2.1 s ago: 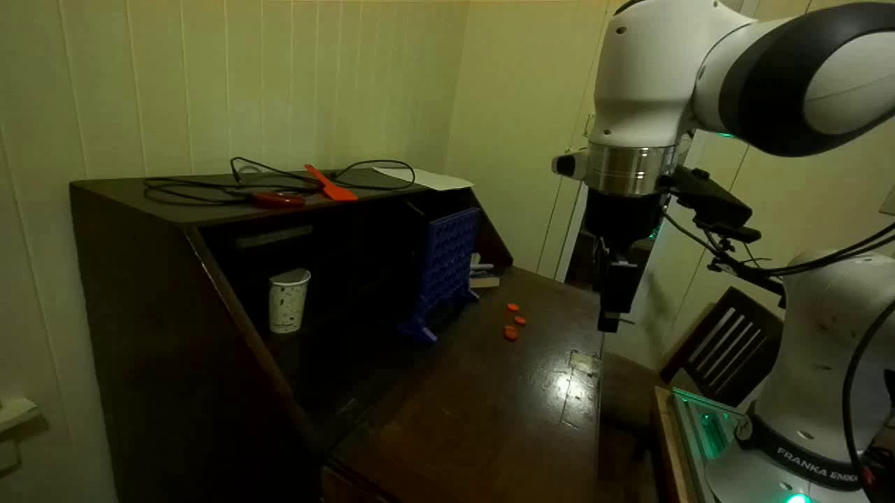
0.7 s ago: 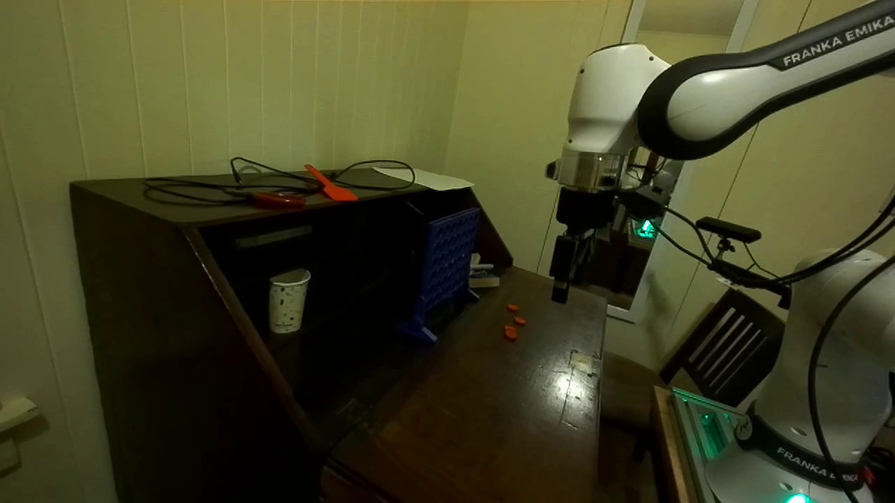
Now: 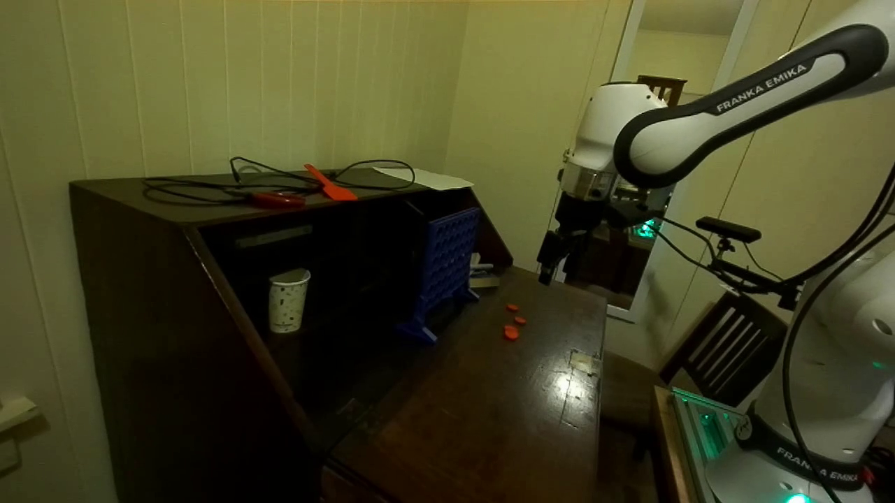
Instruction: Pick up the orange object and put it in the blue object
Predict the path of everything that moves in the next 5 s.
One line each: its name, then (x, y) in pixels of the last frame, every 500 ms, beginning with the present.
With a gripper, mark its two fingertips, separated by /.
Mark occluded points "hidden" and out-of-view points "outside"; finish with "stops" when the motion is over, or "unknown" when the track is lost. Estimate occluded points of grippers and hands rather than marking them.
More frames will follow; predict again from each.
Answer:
gripper: (566, 272)/(544, 282) (566, 273)/(544, 283) (559, 268)/(536, 277) (540, 280)/(517, 289) (533, 304)/(510, 315) (521, 322)/(498, 331) (507, 332)/(484, 339) (513, 327)/(492, 335) (509, 330)/(489, 338) (504, 330)/(485, 340) (503, 338)/(485, 347)

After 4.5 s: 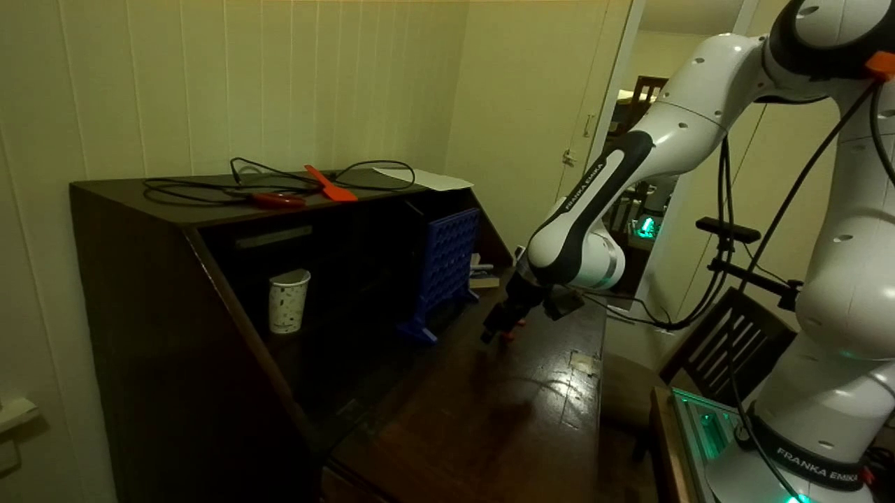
orange game disc: (505, 333) (504, 335) (504, 338) (503, 341) (503, 341) (503, 341) (503, 341) (511, 341) (525, 345) stops

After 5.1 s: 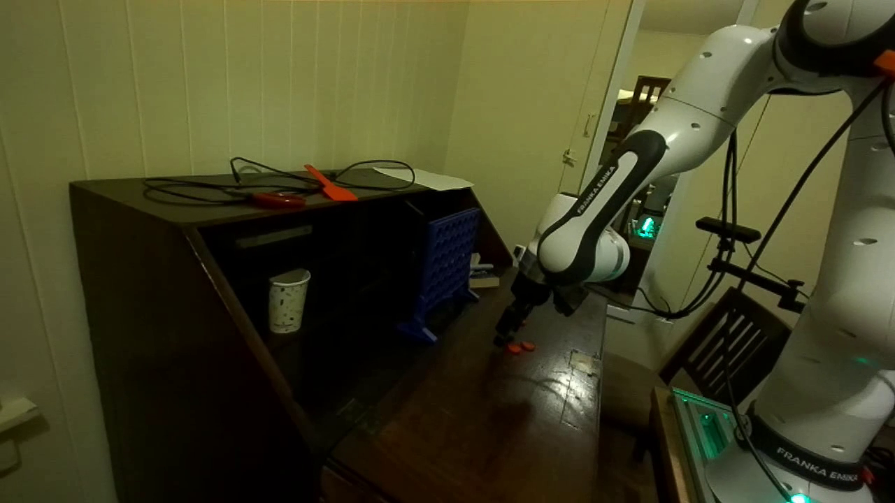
orange game disc: (515, 348) (515, 348) (515, 348) (515, 349) (515, 349) (511, 339) (508, 307) (502, 272) (495, 238) (485, 218) (479, 208)
gripper: (512, 329)/(498, 343) (514, 331)/(502, 346) (513, 336)/(504, 351) (512, 340)/(507, 350) (511, 341)/(507, 348) (510, 333)/(505, 340) (507, 302)/(501, 307) (505, 263)/(498, 265) (497, 229)/(489, 230) (485, 207)/(477, 208) (484, 200)/(476, 199)

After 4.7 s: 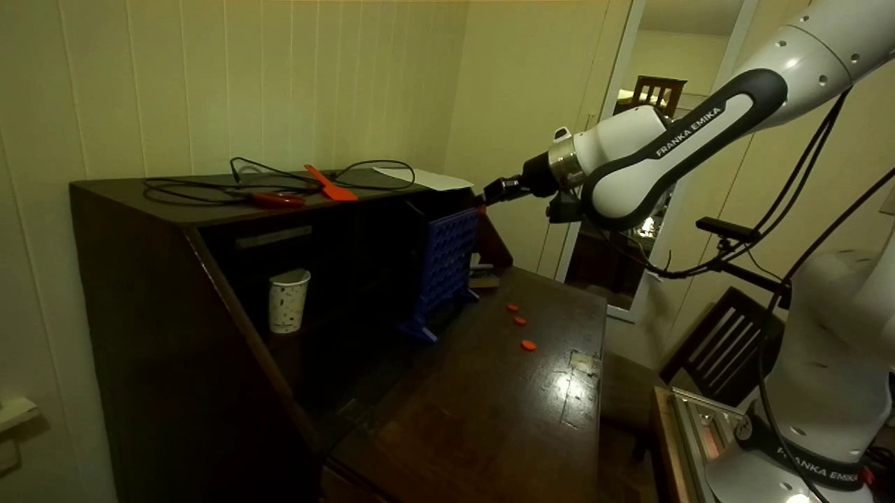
orange game disc: (480, 210) (478, 206) (475, 203) (472, 201) (465, 201) (459, 203) (455, 207) stops
gripper: (483, 201)/(475, 201) (484, 200)/(476, 199) (478, 194)/(470, 194) (475, 192)/(468, 191) (468, 192)/(461, 191) (460, 195)/(453, 194) stops

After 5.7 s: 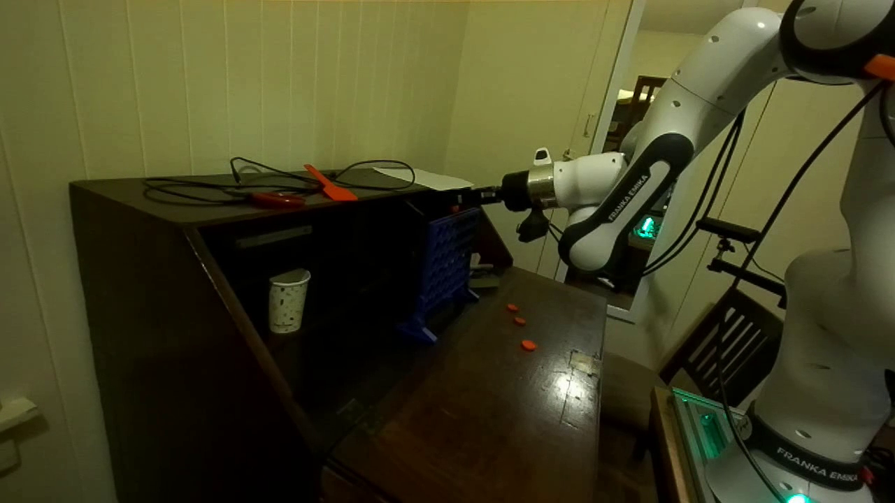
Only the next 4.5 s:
gripper: (456, 201)/(450, 201) (457, 203)/(451, 204) (457, 206)/(451, 206) (458, 208)/(451, 209) (460, 209)/(452, 209) (469, 207)/(452, 208) (473, 191)/(457, 190) (482, 187)/(468, 184) (506, 201)/(489, 202) (521, 227)/(505, 234)

